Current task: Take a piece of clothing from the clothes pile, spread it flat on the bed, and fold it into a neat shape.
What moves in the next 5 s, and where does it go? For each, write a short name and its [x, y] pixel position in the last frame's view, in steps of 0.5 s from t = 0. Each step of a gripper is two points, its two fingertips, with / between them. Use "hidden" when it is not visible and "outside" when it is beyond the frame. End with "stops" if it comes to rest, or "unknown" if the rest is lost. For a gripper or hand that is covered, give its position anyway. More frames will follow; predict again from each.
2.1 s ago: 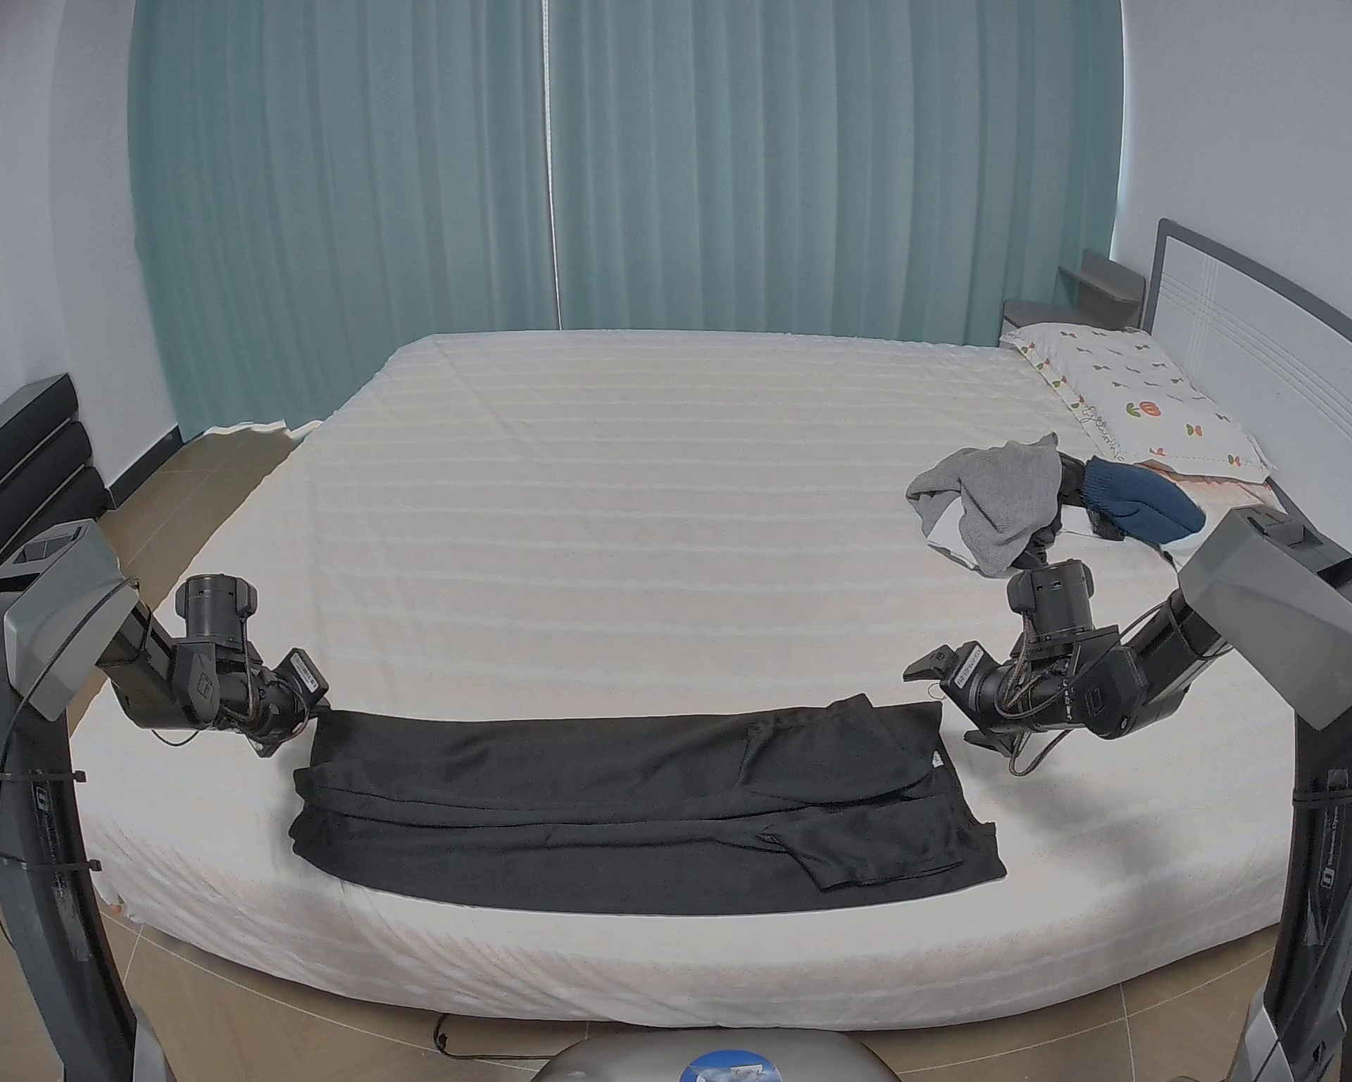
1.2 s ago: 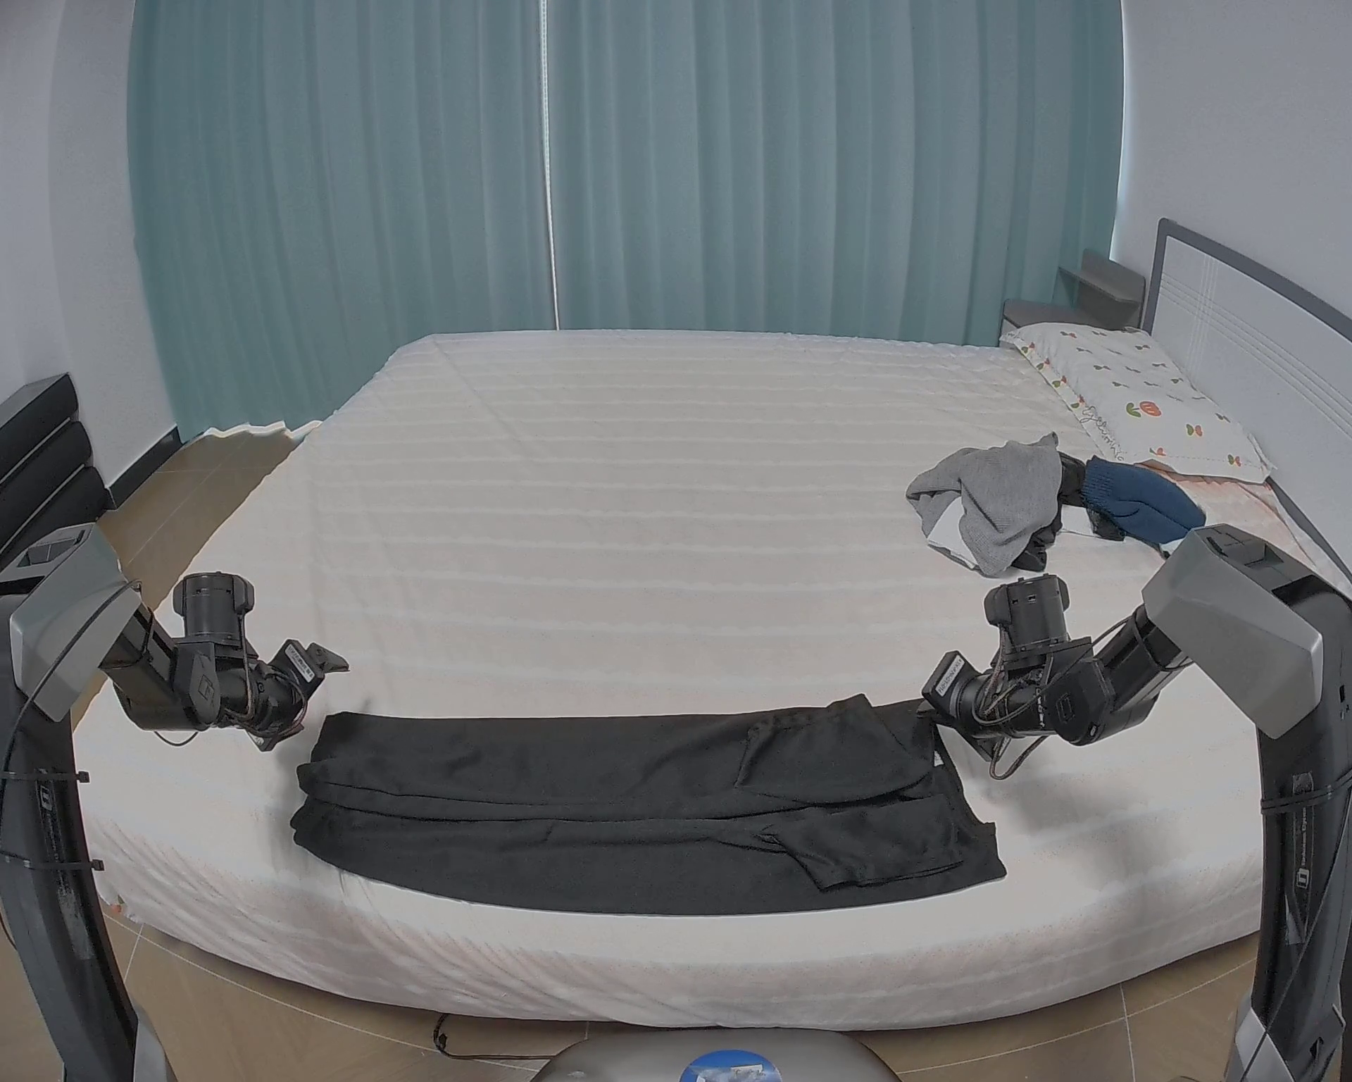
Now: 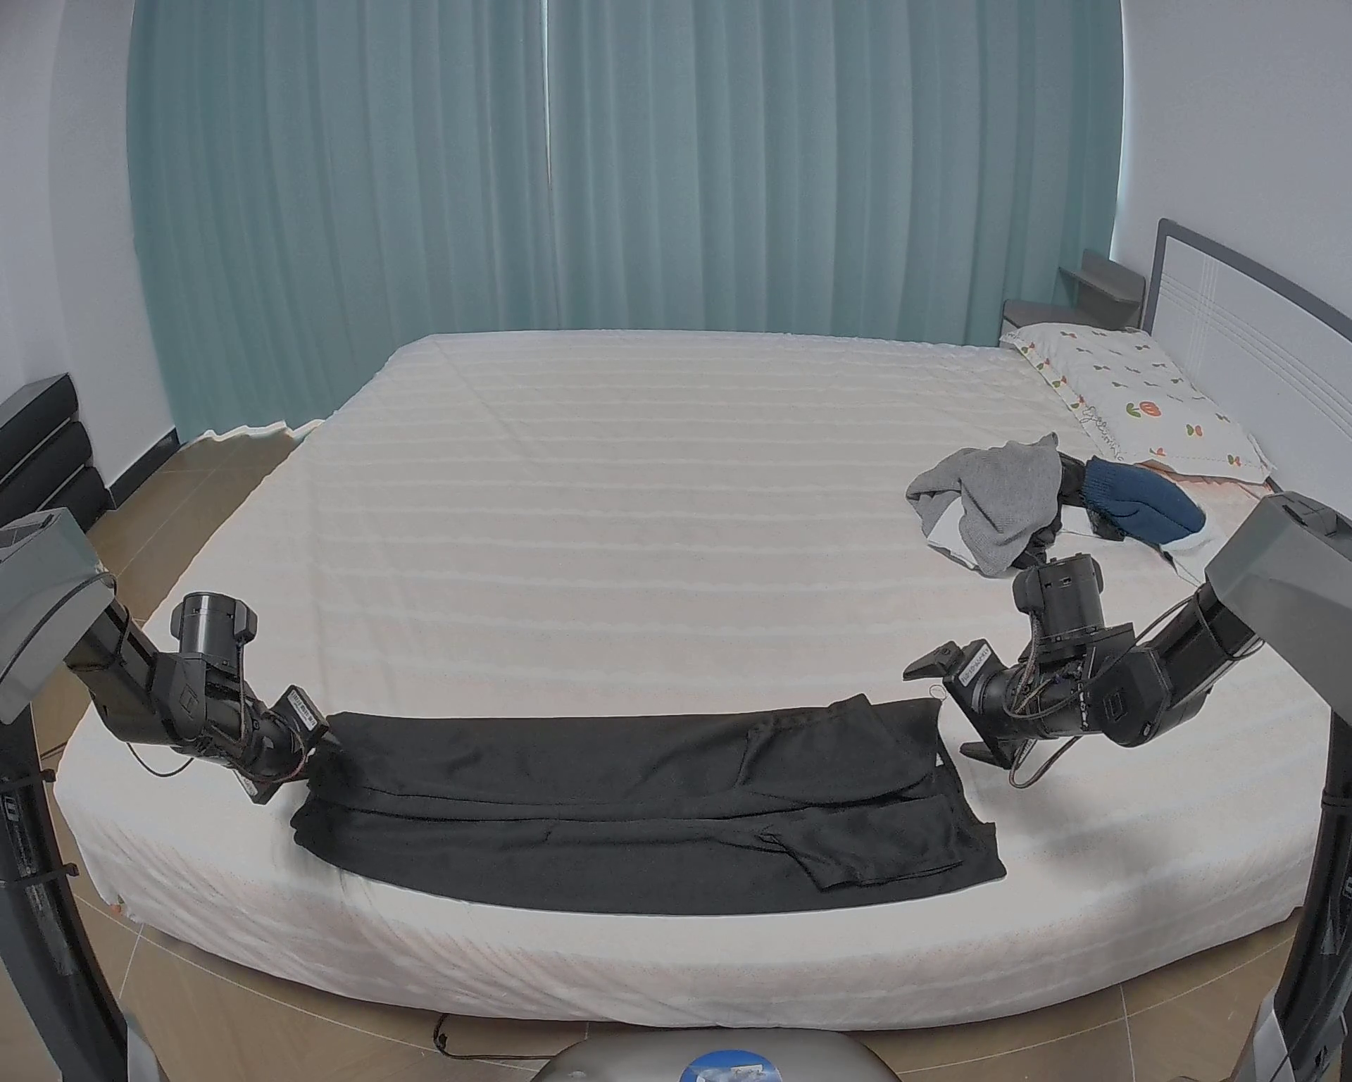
robot's left gripper: [323, 766]/[333, 754] [314, 728]/[317, 724] [309, 697]/[312, 693] [310, 649]/[313, 645] [310, 648]/[312, 644] [307, 692]/[310, 689] [302, 607]/[304, 603] [297, 713]/[301, 710] [298, 763]/[302, 761] [268, 777]/[332, 745] [291, 770]/[348, 724]
robot's right gripper: [909, 669]/[963, 741] [874, 700]/[931, 775] [872, 710]/[925, 777] [899, 677]/[902, 681] [912, 646]/[915, 650] [920, 677]/[923, 681] [917, 577]/[920, 580] [931, 693]/[934, 695] [935, 750]/[938, 752] [909, 709]/[970, 762] [954, 711]/[1000, 784]

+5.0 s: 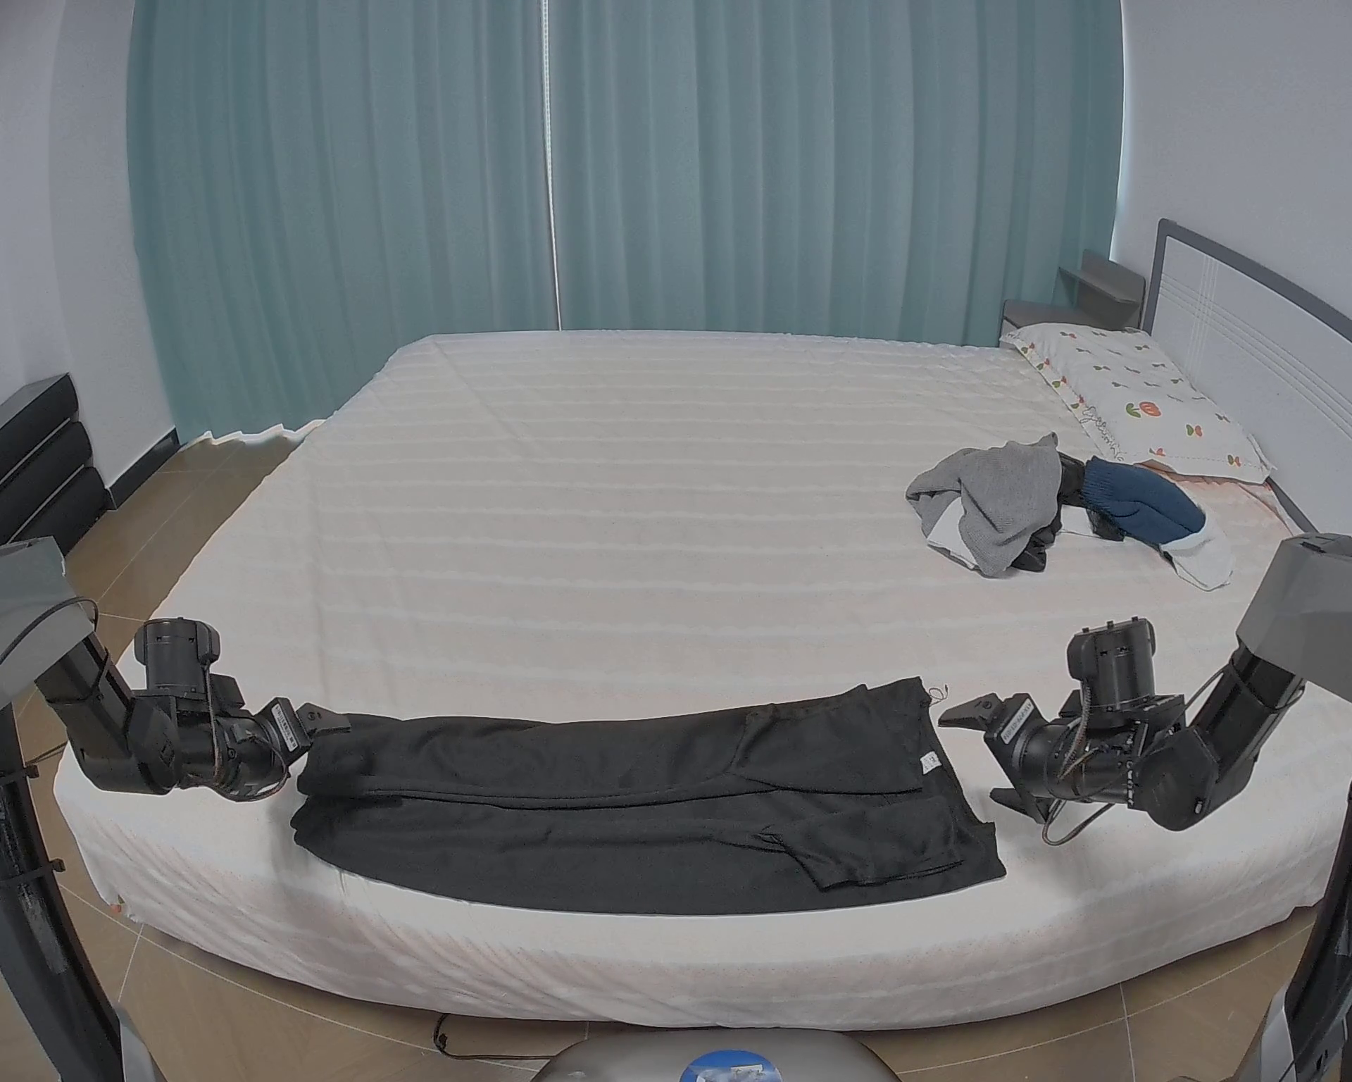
black T-shirt: [661, 805] [661, 805] [662, 805] [662, 805] [664, 791] [656, 780] [640, 778] [618, 777] [571, 782] [524, 788] [506, 789]
robot's left gripper: [291, 770]/[348, 724] [310, 779]/[370, 741] [351, 773]/[356, 770] [342, 772]/[347, 768] [343, 765]/[348, 761] [360, 732]/[365, 727] [385, 703]/[391, 698] [443, 681]/[450, 677] [516, 682]/[524, 678] [564, 706]/[573, 703] [547, 735]/[644, 701]
robot's right gripper: [954, 711]/[1000, 784] [987, 715]/[1014, 796] [986, 737]/[1014, 818] [984, 750]/[1011, 830] [989, 743]/[1011, 825] [989, 746]/[1011, 827] [988, 750]/[1011, 831] stops

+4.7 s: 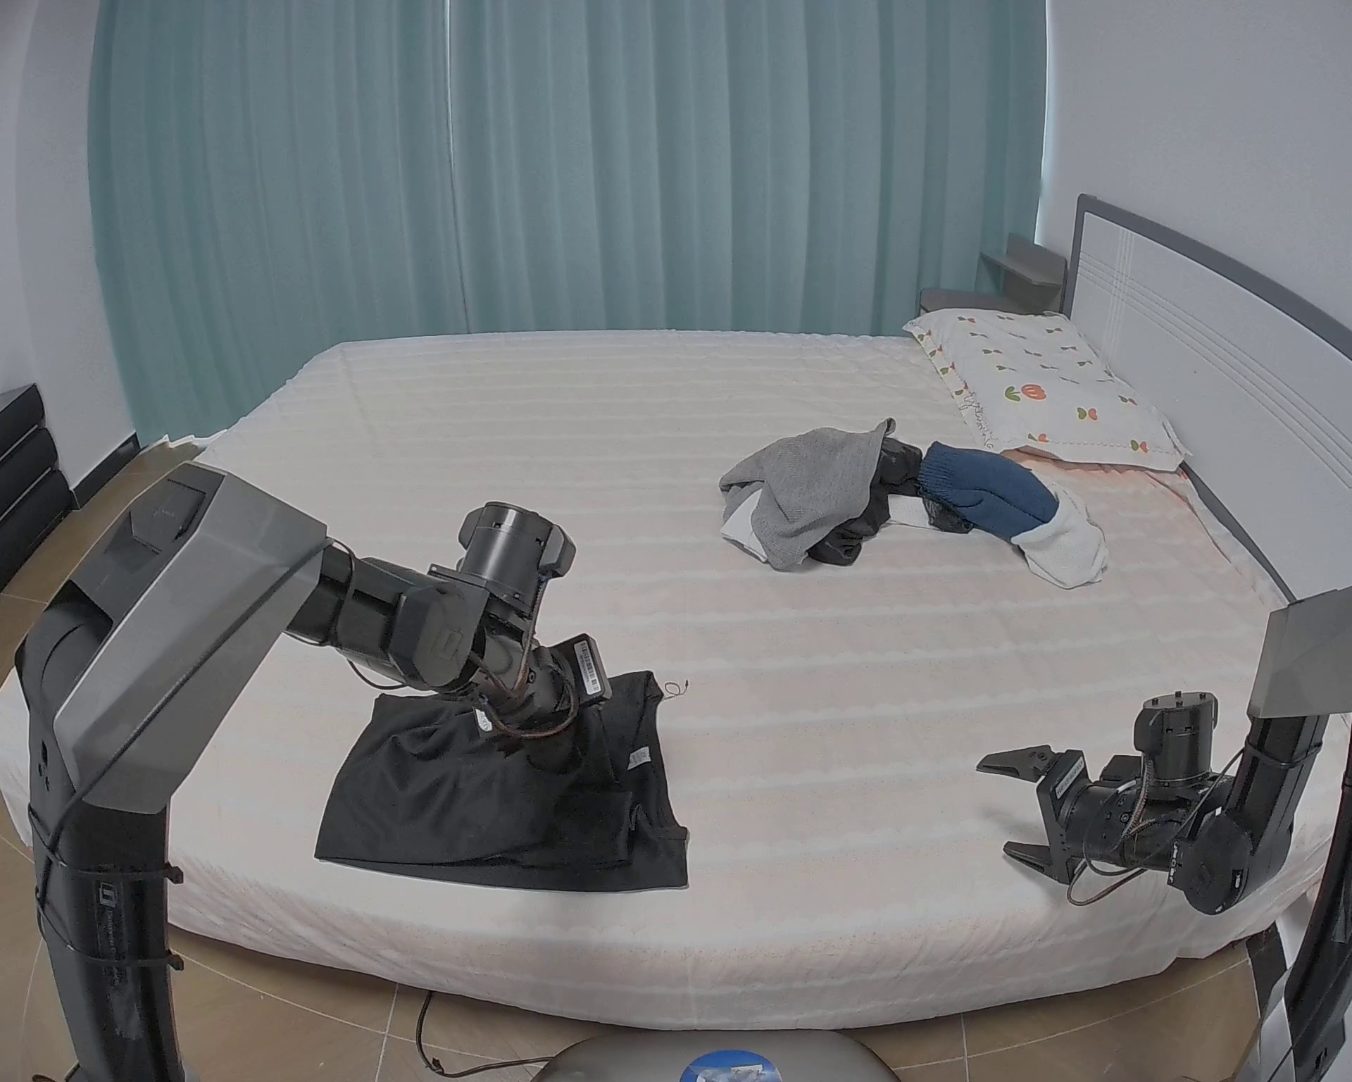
black T-shirt: [505, 790] [507, 788] [509, 788] [522, 790] [588, 792] [684, 795] [758, 799] [760, 801] [760, 801] [760, 801] [762, 816]
robot's left gripper: [556, 720]/[608, 701] [538, 724]/[634, 686] [468, 742]/[558, 692] [438, 761]/[513, 690] [406, 777]/[462, 698] [397, 799]/[452, 722] [399, 804]/[453, 728] [400, 806]/[454, 731] [400, 804]/[454, 728] [403, 793]/[452, 711] [406, 782]/[451, 696]
robot's right gripper: [985, 756]/[1009, 836] [985, 757]/[1009, 837] [984, 760]/[1008, 840] [983, 761]/[1007, 840] [967, 740]/[999, 814] [855, 672]/[910, 747] [763, 684]/[831, 750] [719, 703]/[788, 763] [800, 645]/[861, 702] [841, 634]/[902, 690] [832, 655]/[891, 707]

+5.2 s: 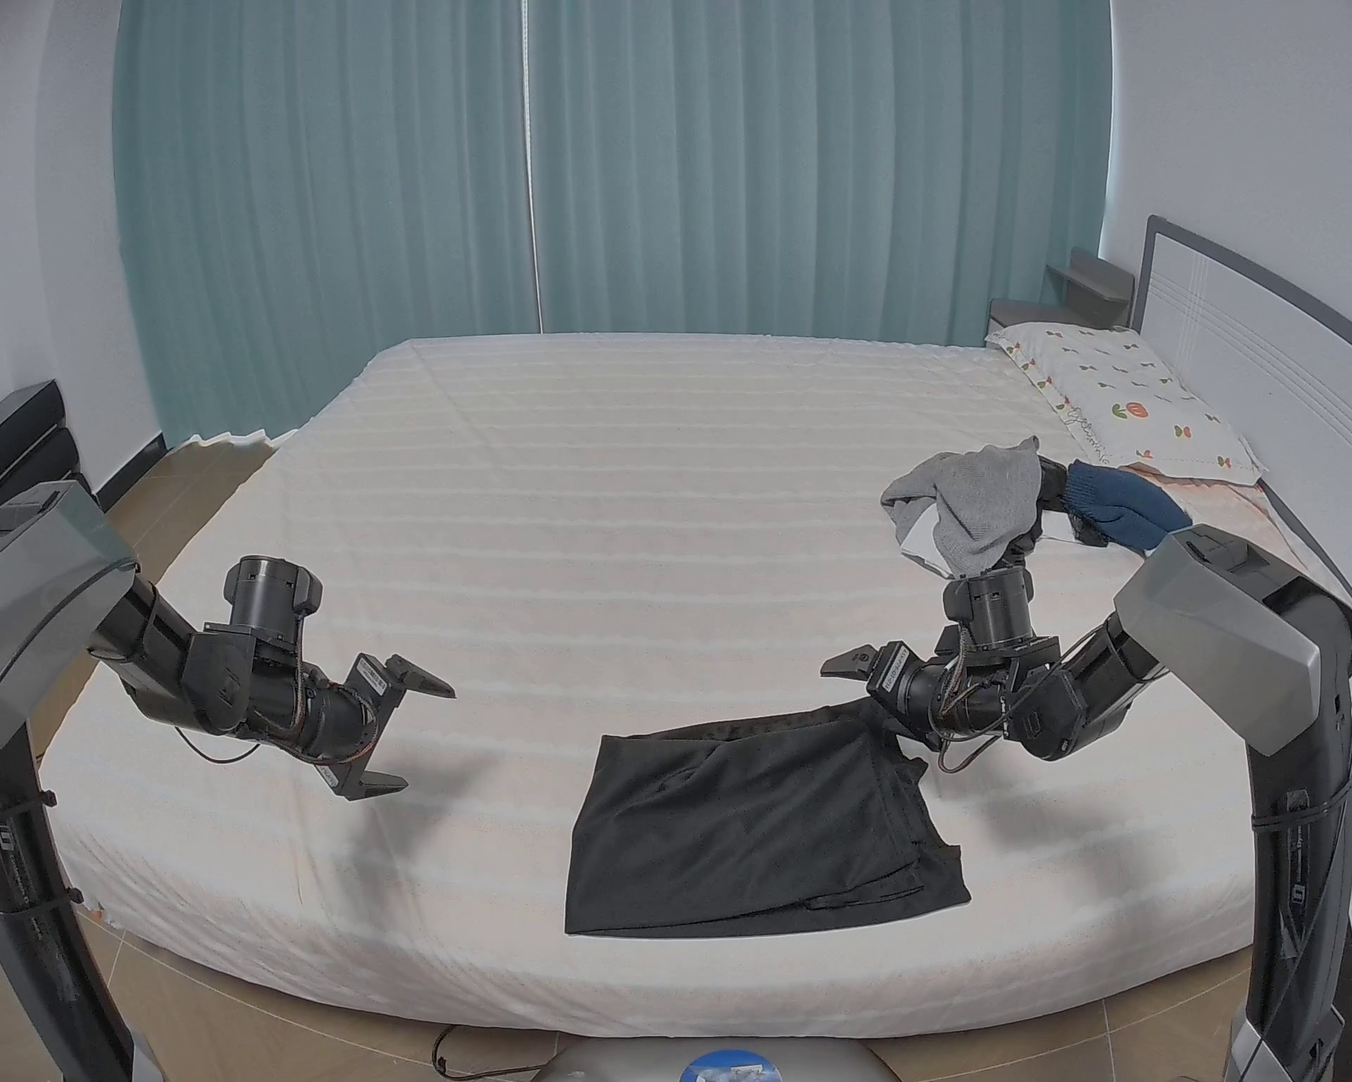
robot's left gripper: [406, 782]/[452, 696] [438, 774]/[492, 694] [524, 758]/[591, 690] [575, 762]/[640, 708] [593, 739]/[597, 735] [571, 743]/[575, 740] [570, 745]/[574, 742] [572, 747]/[576, 744] [585, 739]/[589, 736] [548, 759]/[618, 699] [526, 762]/[592, 698]
robot's right gripper: [827, 661]/[886, 715] [823, 687]/[883, 740] [825, 695]/[884, 747] [825, 692]/[884, 743] [824, 689]/[883, 741] [823, 690]/[882, 741] [835, 696]/[864, 725] [872, 693]/[875, 696] [887, 689]/[890, 692] [856, 677]/[910, 732] [882, 758]/[940, 806]

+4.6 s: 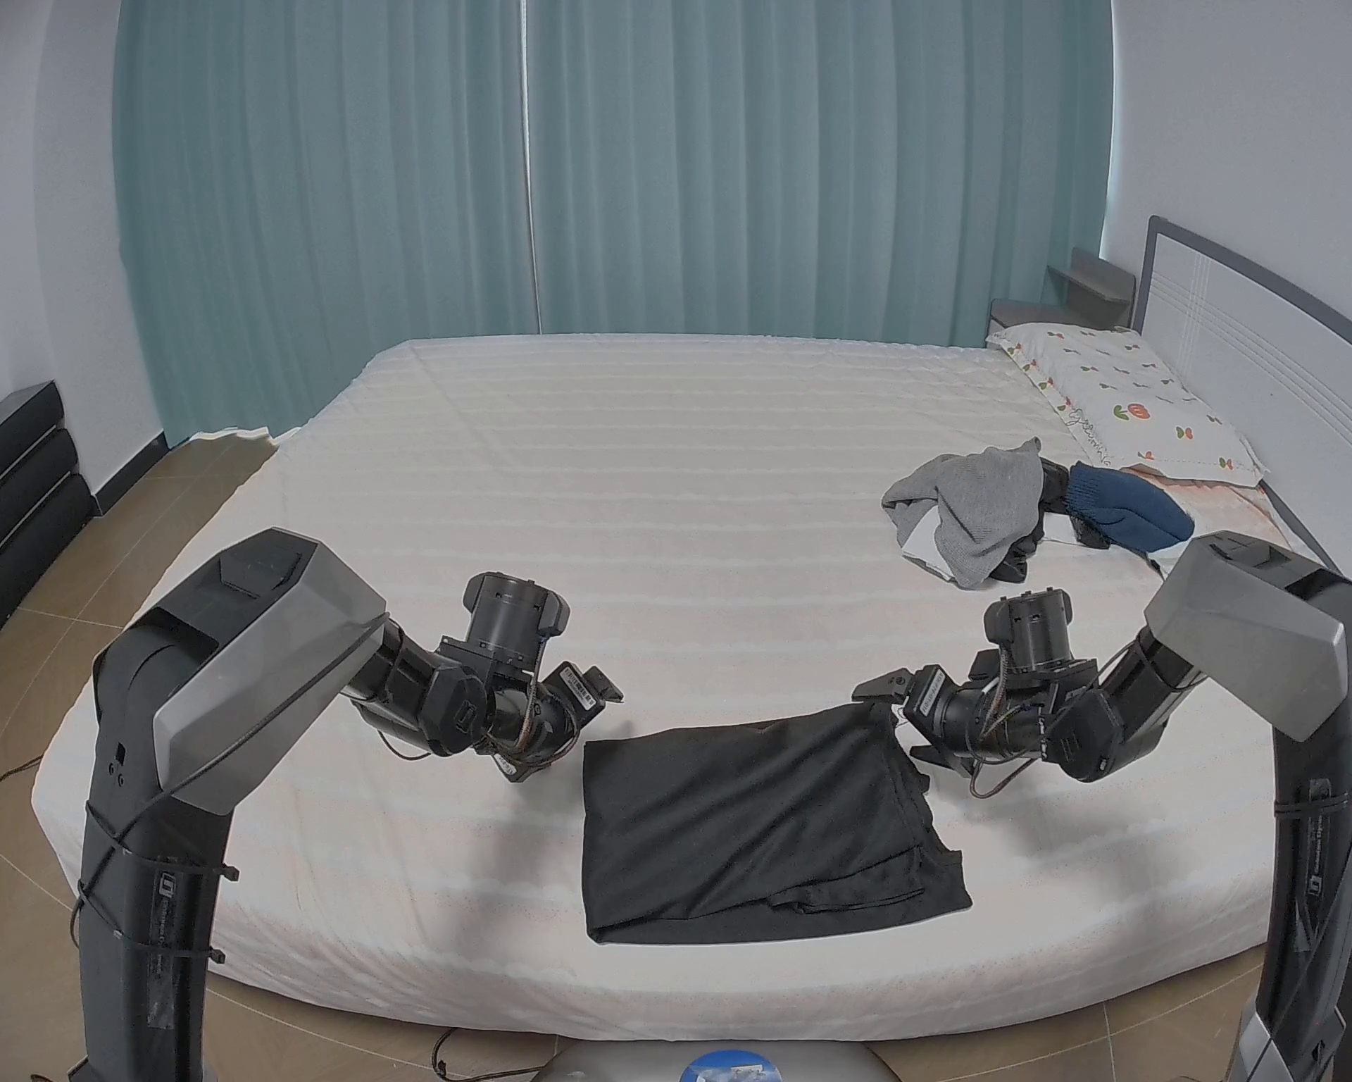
robot's left gripper: [544, 759]/[612, 697] [523, 764]/[588, 699] [521, 762]/[587, 697] [520, 761]/[585, 696] [520, 762]/[585, 697] [525, 766]/[592, 703] [560, 766]/[632, 706] [608, 748]/[615, 744] [605, 748]/[611, 744] [604, 749]/[610, 744] [573, 771]/[640, 720]
robot's right gripper: [863, 696]/[918, 751] [886, 763]/[943, 811] [892, 790]/[921, 811] [932, 812]/[935, 815] [961, 830]/[965, 832] [933, 818]/[985, 845] [888, 701]/[944, 752] [870, 693]/[923, 745] [894, 711]/[897, 714] [903, 694]/[906, 697] [877, 678]/[926, 730]

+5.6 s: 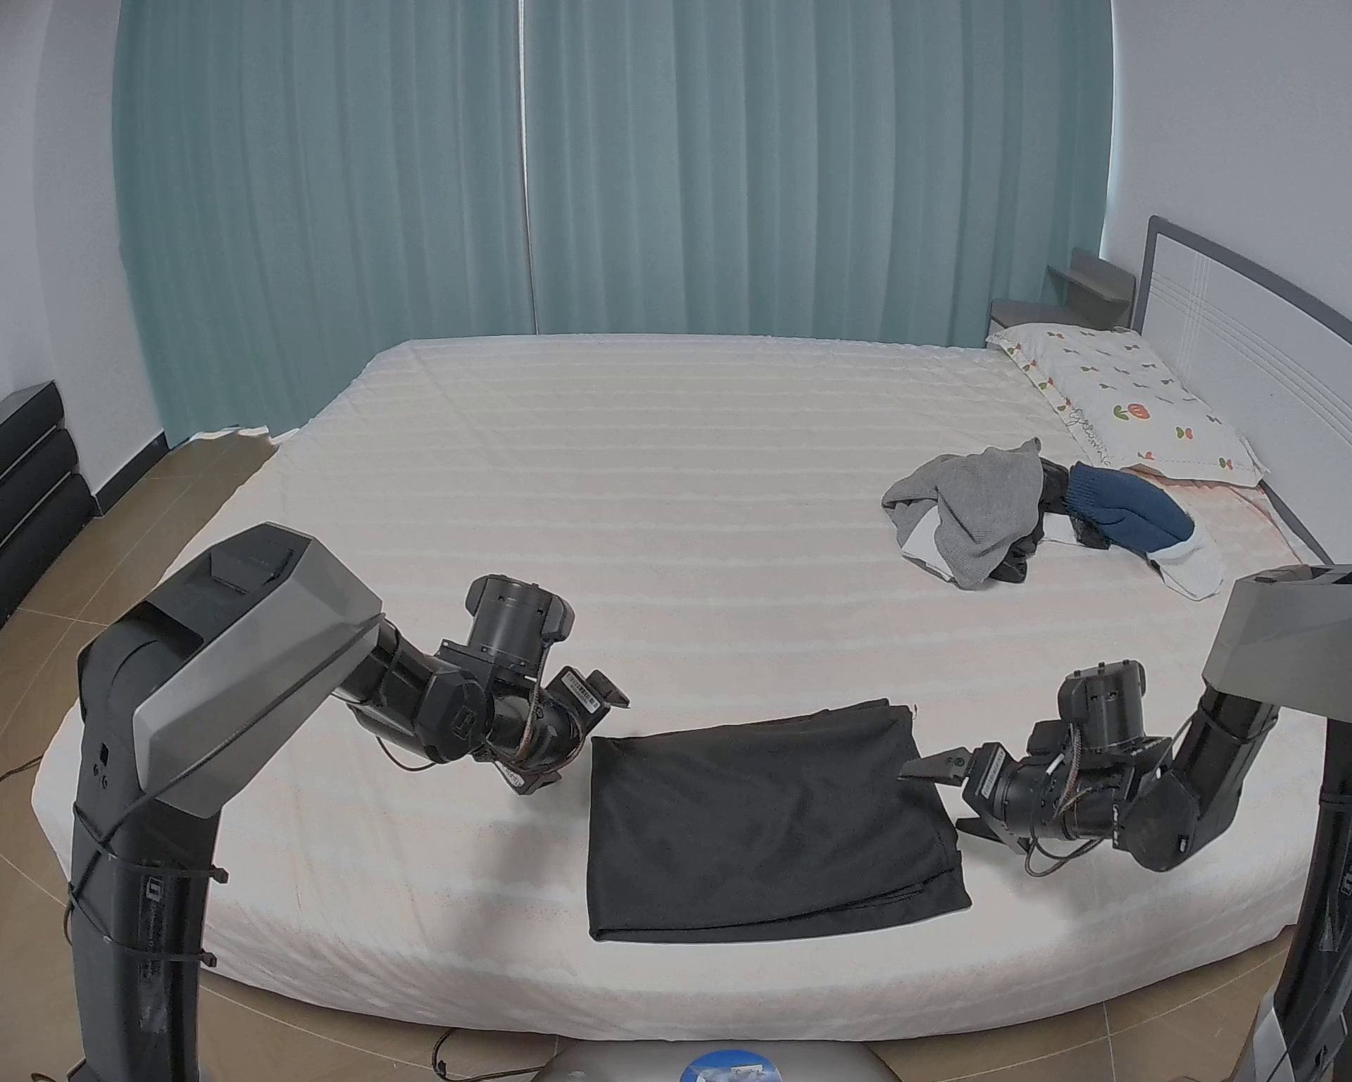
robot's left gripper: [553, 774]/[618, 705] [543, 771]/[606, 699] [543, 769]/[606, 698] [543, 769]/[607, 698] [544, 770]/[608, 698] [544, 770]/[608, 699] [545, 771]/[609, 701] [546, 771]/[611, 701] [546, 772]/[611, 703] [538, 787]/[607, 719] [552, 797]/[629, 740]
robot's right gripper: [908, 766]/[960, 816] [895, 793]/[949, 837] [940, 838]/[943, 839] [953, 846]/[957, 848] [919, 777]/[976, 813] [878, 682]/[930, 731] [896, 701]/[899, 704] [904, 694]/[907, 697] [886, 674]/[934, 723] [937, 714]/[983, 771] [984, 706]/[1009, 781]

